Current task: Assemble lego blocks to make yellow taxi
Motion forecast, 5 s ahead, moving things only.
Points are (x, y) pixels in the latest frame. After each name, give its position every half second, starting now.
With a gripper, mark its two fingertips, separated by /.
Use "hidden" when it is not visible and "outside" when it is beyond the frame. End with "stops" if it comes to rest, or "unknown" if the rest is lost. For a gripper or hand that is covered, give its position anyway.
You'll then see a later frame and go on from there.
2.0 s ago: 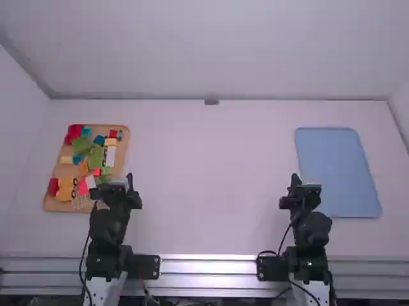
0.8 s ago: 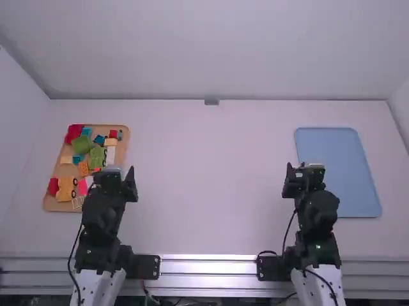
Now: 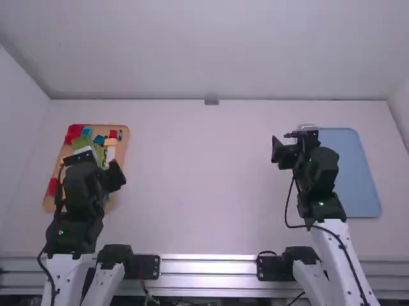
robot's left gripper: (87, 171)/(114, 161) (64, 186)/(95, 164) (47, 197)/(77, 170) (33, 195)/(61, 166) (32, 200)/(55, 172) (41, 200)/(61, 175) (33, 185)/(61, 170) (47, 190)/(69, 183) (53, 193)/(74, 189) (55, 195)/(75, 192) (51, 196)/(71, 192)
robot's right gripper: (273, 137)/(299, 134) (266, 128)/(296, 123) (267, 126)/(297, 122) (267, 126)/(297, 120) (267, 124)/(298, 118) (267, 125)/(298, 117) (267, 125)/(298, 117) (259, 125)/(290, 115) (263, 123)/(294, 114) (261, 124)/(292, 115) (260, 125)/(290, 116)

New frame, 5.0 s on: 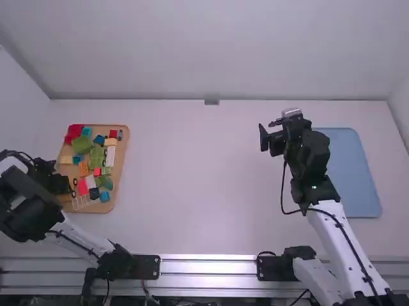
yellow lego car base: (66, 189) (66, 189) (66, 189) (66, 189) (67, 188) (67, 187) (63, 184) (56, 172) (84, 152) (150, 144) (194, 165)
robot's left gripper: (51, 196)/(71, 192) (55, 196)/(75, 193) (56, 195)/(76, 191) (60, 196)/(79, 193) (60, 197)/(80, 194) (62, 196)/(77, 193) (60, 200)/(75, 196) (46, 186)/(63, 181) (85, 149)/(101, 152) (139, 140)/(150, 149) (194, 165)/(198, 178)
robot's right gripper: (260, 125)/(290, 116) (261, 124)/(292, 116) (251, 132)/(279, 118) (236, 144)/(252, 121) (226, 149)/(235, 123) (226, 149)/(236, 122) (227, 149)/(237, 122) (228, 149)/(236, 122) (226, 146)/(232, 117) (231, 145)/(235, 115) (231, 144)/(235, 115)

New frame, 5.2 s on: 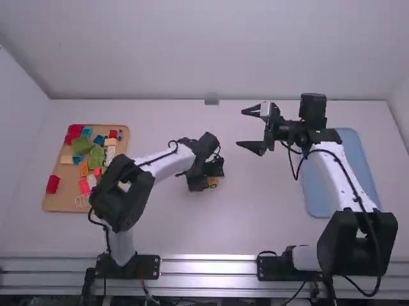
yellow lego car base: (205, 181) (207, 189) stops
robot's left gripper: (198, 176)/(200, 190) (201, 183)/(201, 199) (197, 159)/(201, 183) (114, 136)/(140, 142) (56, 159)/(83, 146) (60, 144)/(86, 131) (63, 133)/(90, 123) (73, 136)/(99, 130) (47, 150)/(71, 135) (48, 152)/(71, 138) (54, 169)/(72, 151)
robot's right gripper: (237, 142)/(242, 113) (235, 145)/(238, 115) (229, 147)/(232, 116) (227, 144)/(230, 114) (217, 142)/(224, 113) (219, 138)/(226, 110) (219, 138)/(226, 110) (219, 139)/(226, 111) (219, 139)/(226, 111) (216, 140)/(223, 112) (209, 141)/(216, 113)

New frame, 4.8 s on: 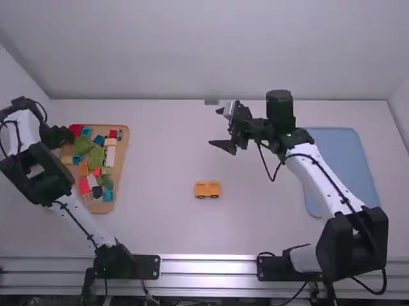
small yellow lego brick: (66, 160) (66, 160) (66, 160) (66, 160) (66, 160) (64, 146) (114, 128) (142, 139) (159, 160) (178, 181) (180, 187)
robot's left gripper: (50, 162)/(71, 145) (54, 167)/(68, 148) (60, 163)/(69, 144) (68, 166)/(72, 155) (67, 166)/(70, 160) (52, 148)/(58, 142) (115, 124)/(123, 122) (141, 137)/(148, 137) (156, 159)/(159, 165) (176, 177)/(176, 184) (177, 185)/(177, 192)
robot's right gripper: (210, 142)/(216, 113) (209, 141)/(217, 113) (210, 142)/(217, 113) (210, 142)/(217, 113) (210, 141)/(217, 113) (210, 141)/(217, 113) (210, 143)/(218, 116) (210, 144)/(218, 116) (205, 148)/(212, 120) (207, 147)/(214, 119) (209, 146)/(216, 118)

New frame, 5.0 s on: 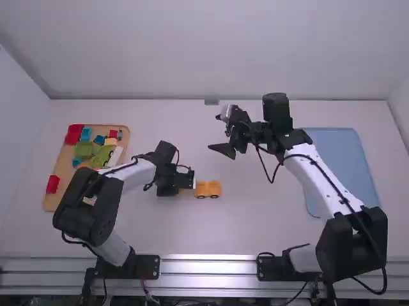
small yellow lego brick: (180, 187) (180, 187) (180, 187) (180, 187) (180, 187) (180, 187) (180, 187) (179, 183) (181, 178) (187, 178) (188, 178)
robot's left gripper: (177, 185)/(177, 192) (178, 176)/(178, 199) (173, 150)/(183, 172) (173, 154)/(178, 177) (179, 172)/(181, 195) (179, 184)/(181, 193) (180, 185)/(181, 192) (178, 179)/(179, 186) (179, 175)/(180, 183) (187, 175)/(187, 183) (187, 175)/(187, 183)
robot's right gripper: (209, 146)/(216, 118) (208, 147)/(215, 119) (209, 146)/(217, 118) (216, 152)/(222, 124) (210, 158)/(214, 129) (210, 157)/(213, 128) (210, 157)/(213, 128) (214, 159)/(217, 131) (218, 183)/(221, 156) (217, 198)/(218, 171) (211, 195)/(211, 171)

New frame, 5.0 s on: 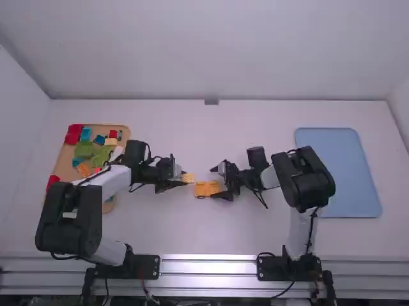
small yellow lego brick: (188, 178) (194, 177) (194, 180) (197, 182) (200, 184) (201, 185) stops
robot's left gripper: (187, 175)/(187, 183) (194, 175)/(194, 182) (194, 178)/(194, 185) (201, 180)/(201, 188) (200, 183)/(200, 191) (202, 185)/(202, 193) (201, 184)/(201, 192) (200, 182)/(201, 191) (198, 175)/(200, 193) (200, 183)/(200, 183) (201, 184)/(201, 184)
robot's right gripper: (211, 195)/(211, 171) (212, 201)/(211, 177) (208, 200)/(208, 181) stops

